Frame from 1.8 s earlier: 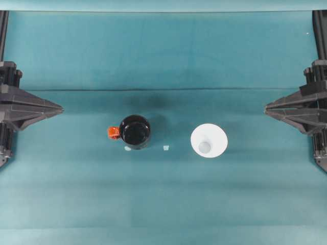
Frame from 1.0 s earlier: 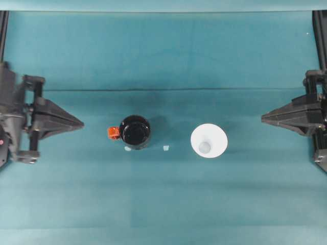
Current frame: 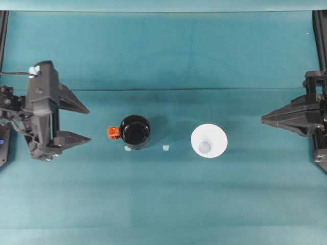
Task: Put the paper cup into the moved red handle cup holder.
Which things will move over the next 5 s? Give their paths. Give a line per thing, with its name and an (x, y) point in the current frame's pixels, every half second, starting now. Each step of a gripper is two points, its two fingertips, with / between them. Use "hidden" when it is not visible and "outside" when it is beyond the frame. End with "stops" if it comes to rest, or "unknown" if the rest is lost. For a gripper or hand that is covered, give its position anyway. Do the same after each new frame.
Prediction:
black cup holder with red handle: (132, 132) (132, 132) (132, 132) (132, 132) (132, 132) (132, 132) (132, 132) (132, 134) (135, 132) (143, 127) (155, 129)
robot's left gripper: (92, 110)/(93, 143) (112, 112)/(114, 146) (115, 111)/(117, 142) (118, 113)/(120, 144) (119, 115)/(121, 146) (119, 116)/(121, 146) (120, 116)/(123, 146) (121, 133)/(121, 141) (122, 134)/(123, 143) (127, 126)/(127, 135) (150, 128)/(150, 137)

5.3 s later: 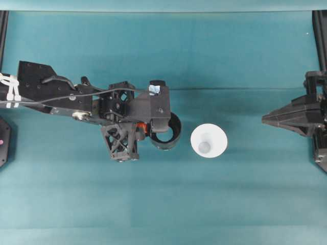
black cup holder with red handle: (162, 131) (162, 134) (162, 138) (162, 141) stops
robot's left gripper: (150, 128)/(150, 137) (149, 135)/(150, 143) (150, 139)/(150, 148) (150, 140)/(150, 148) (151, 139)/(151, 148) (149, 128)/(149, 159) (143, 122)/(142, 155) (116, 116)/(114, 152) (110, 117)/(108, 153) (105, 117)/(103, 152) (104, 117)/(101, 153)
robot's right gripper: (266, 118)/(266, 118) (266, 118)/(266, 118) (266, 118)/(266, 118) (266, 117)/(266, 117) (266, 117)/(266, 117) (266, 117)/(266, 117) (266, 119)/(266, 119) (266, 120)/(266, 120) (250, 125)/(250, 118) (227, 128)/(240, 100) (211, 130)/(228, 102)

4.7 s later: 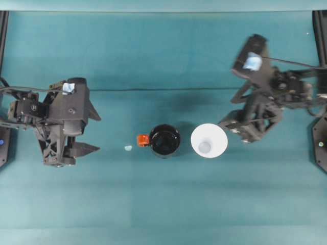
white paper cup: (209, 140) (209, 140) (209, 140) (209, 140) (209, 140) (208, 140) (208, 129) (187, 119) (172, 125) (167, 133) (165, 136)
robot's right gripper: (218, 128)/(234, 99) (209, 132)/(226, 104) (204, 137)/(221, 110) (206, 141)/(223, 115) (212, 130)/(214, 127) (212, 132)/(212, 131) (212, 122)/(212, 122) (195, 110)/(195, 110) (170, 111)/(171, 110) (168, 124)/(169, 123) (169, 124)/(169, 124)

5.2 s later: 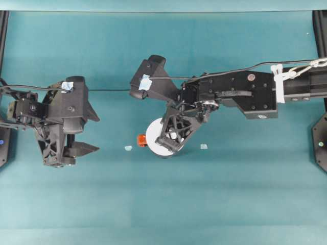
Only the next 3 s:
robot's right gripper: (167, 125)/(169, 122) (162, 133)/(173, 114) (162, 134)/(173, 114) (165, 131)/(176, 111) (177, 138)/(185, 115) (190, 138)/(197, 115) (208, 134)/(213, 110)

